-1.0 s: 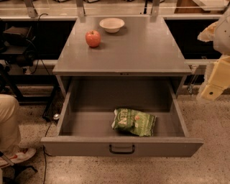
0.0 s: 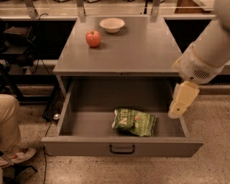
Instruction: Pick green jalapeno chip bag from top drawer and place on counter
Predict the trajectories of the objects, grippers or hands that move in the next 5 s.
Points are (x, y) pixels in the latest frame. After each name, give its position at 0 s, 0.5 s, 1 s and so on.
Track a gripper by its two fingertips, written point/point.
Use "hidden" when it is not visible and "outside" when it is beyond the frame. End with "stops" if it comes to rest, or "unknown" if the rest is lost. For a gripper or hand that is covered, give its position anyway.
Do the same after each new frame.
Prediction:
green jalapeno chip bag: (134, 122) (134, 122) (134, 122) (134, 122) (134, 122) (134, 122) (135, 122) (136, 121) (138, 120) (158, 106) (176, 95)
robot gripper: (173, 115)/(174, 67) (163, 119)/(166, 74) (154, 122)/(159, 82) (145, 124)/(152, 89) (138, 125)/(147, 95) (127, 129)/(138, 101) (124, 127)/(133, 105) (125, 123)/(131, 108) (125, 119)/(128, 111) (146, 102)/(150, 93) (164, 89)/(168, 78)

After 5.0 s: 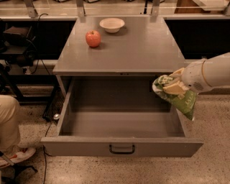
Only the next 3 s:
green jalapeno chip bag: (176, 95) (177, 86) (180, 63) (171, 43) (160, 38) (148, 41) (137, 43)
robot gripper: (164, 89)/(168, 78) (164, 80)/(169, 69) (168, 57)/(173, 45) (160, 38)/(165, 27) (152, 33)/(158, 20) (144, 34)/(153, 20) (137, 35)/(148, 20)

